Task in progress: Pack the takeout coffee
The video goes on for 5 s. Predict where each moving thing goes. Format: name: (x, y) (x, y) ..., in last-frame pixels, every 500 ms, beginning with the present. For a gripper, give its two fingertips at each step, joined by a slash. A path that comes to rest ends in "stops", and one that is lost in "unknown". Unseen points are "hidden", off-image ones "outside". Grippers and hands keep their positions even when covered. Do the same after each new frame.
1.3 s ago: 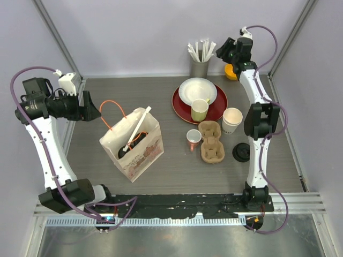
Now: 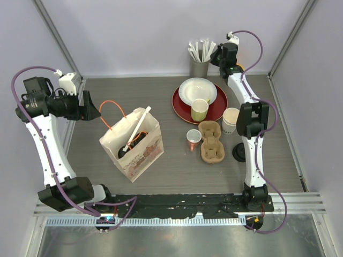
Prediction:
white paper-wrapped straw: (206, 57) (206, 57) (206, 57) (206, 57) (206, 57) (206, 57) (206, 56) (207, 49) (185, 50) (142, 87) (133, 122)
robot's right gripper: (211, 56)/(211, 56) (213, 53)/(214, 53) (211, 56)/(213, 57) (210, 55)/(212, 56) (209, 56)/(212, 57) (210, 57)/(210, 57) (211, 55)/(211, 55) (216, 47)/(216, 47) (217, 22)/(217, 22) (150, 80)/(150, 80) (140, 102)/(140, 102)

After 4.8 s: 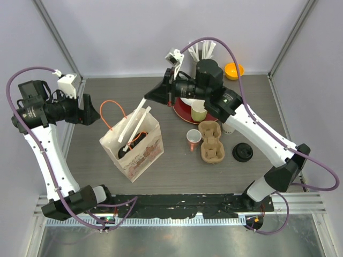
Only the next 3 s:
white paper-wrapped straw: (132, 119) (133, 126) (134, 132) stops
robot's left gripper: (83, 112)/(100, 115) (83, 112)/(100, 115) (83, 112)/(100, 115) (69, 106)/(89, 107) (71, 111)/(89, 107) (78, 123)/(96, 119) (81, 121)/(98, 117)
robot's right gripper: (145, 96)/(145, 96) (138, 108)/(138, 108) (140, 105)/(151, 95) (191, 72)/(209, 68) (249, 86)/(266, 92) (254, 103)/(271, 110) (253, 115)/(269, 121)

